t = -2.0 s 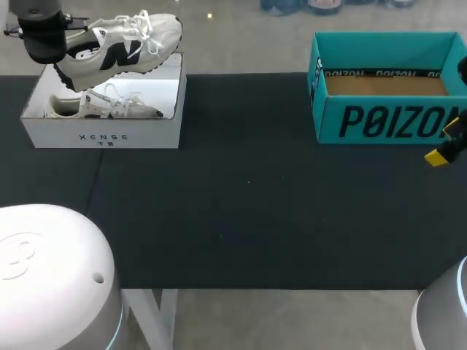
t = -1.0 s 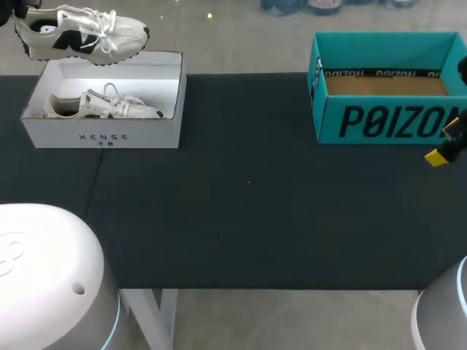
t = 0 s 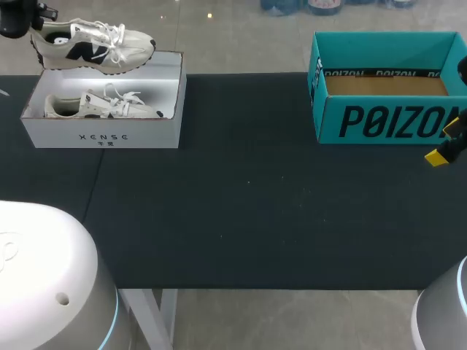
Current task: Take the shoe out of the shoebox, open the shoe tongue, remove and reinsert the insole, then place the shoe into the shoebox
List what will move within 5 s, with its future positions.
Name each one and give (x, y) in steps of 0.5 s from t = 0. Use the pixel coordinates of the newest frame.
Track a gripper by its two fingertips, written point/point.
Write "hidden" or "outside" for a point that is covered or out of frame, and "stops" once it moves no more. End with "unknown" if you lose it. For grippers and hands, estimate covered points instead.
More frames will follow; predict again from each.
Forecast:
white sneaker with black logo: (93, 48) (97, 59) (101, 72) (103, 78) (105, 82) (106, 87) stops
robot's left gripper: (36, 30)/(33, 29) (42, 42)/(39, 42) (49, 57)/(46, 57) (54, 66)/(51, 66) (57, 73)/(54, 73) (60, 73)/(52, 72) (68, 62)/(38, 57) (66, 63)/(33, 61) (46, 85)/(9, 86) (46, 97)/(10, 100) (56, 99)/(21, 101)

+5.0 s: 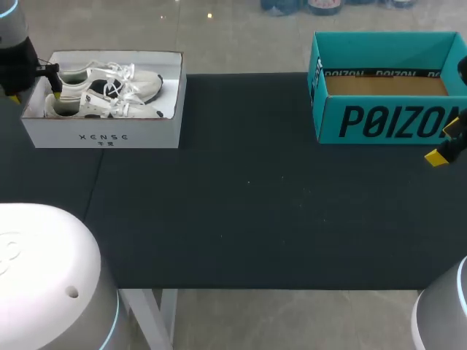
white sneaker with black logo: (103, 114) (103, 114) (103, 114) (103, 114) (103, 114) (102, 114) (101, 109) (98, 97) (98, 69) (116, 68) (170, 93)
robot's left gripper: (56, 99)/(21, 101) (61, 100)/(27, 103) (62, 105)/(33, 107) (55, 104)/(40, 105) (55, 105)/(42, 105) (51, 106)/(46, 106) (47, 103)/(45, 103) (44, 83)/(41, 84) (42, 52)/(39, 52) (55, 43)/(52, 43) (111, 70)/(108, 71)

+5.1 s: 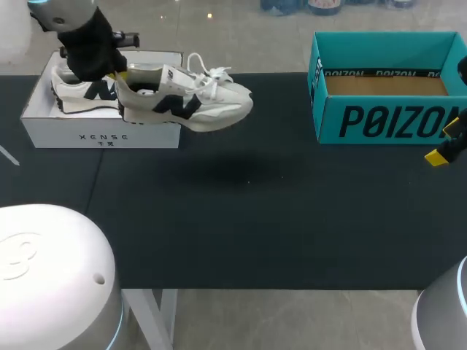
white sneaker with black logo: (182, 98) (234, 128) (263, 163) (265, 177) (266, 185) (270, 187) (274, 192) stops
robot's left gripper: (125, 78)/(122, 79) (176, 106)/(173, 106) (209, 141)/(206, 141) (214, 155)/(211, 156) (214, 166)/(212, 167) (219, 167)/(216, 167) (220, 178)/(217, 178) (223, 179)/(216, 179) (225, 147)/(192, 155) (193, 142)/(160, 165) (170, 152)/(139, 177)

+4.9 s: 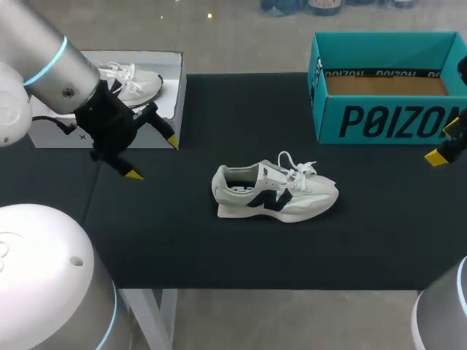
robot's left gripper: (174, 149)/(143, 176) (172, 151)/(138, 174) (176, 154)/(142, 179) (185, 169)/(162, 203) (179, 179)/(167, 215) (194, 182)/(187, 215) (196, 178)/(189, 208) (206, 183)/(200, 213) (219, 185)/(214, 214) (227, 184)/(222, 212) (227, 187)/(223, 212)

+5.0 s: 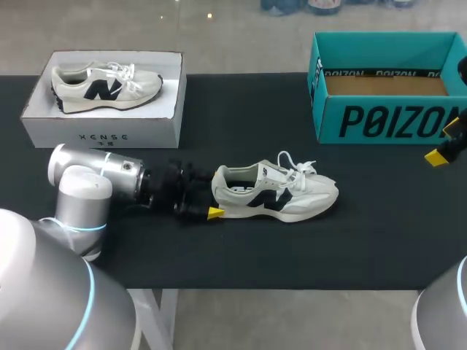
robot's right gripper: (429, 162)/(446, 137) (429, 162)/(446, 137) (429, 162)/(446, 137) (372, 168)/(402, 150) (310, 171)/(348, 156) (304, 164)/(342, 149) (277, 169)/(315, 163) (262, 174)/(301, 170) (250, 179)/(287, 175) (248, 182)/(285, 176) (263, 179)/(277, 177)

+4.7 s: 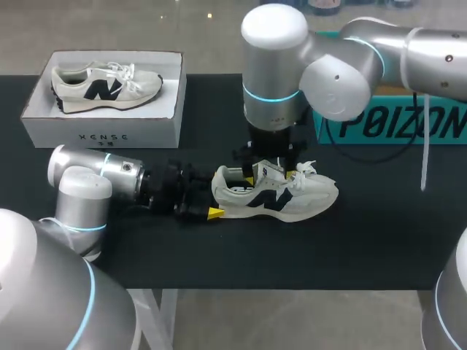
robot's right gripper: (252, 182)/(283, 177) (270, 174)/(274, 173) (287, 165)/(288, 165) (280, 167)/(299, 166) (267, 162)/(294, 159) (278, 161)/(290, 160) (299, 158)/(300, 158) (303, 161)/(307, 162) (273, 158)/(302, 154) (265, 178)/(290, 159) (267, 179)/(279, 154)

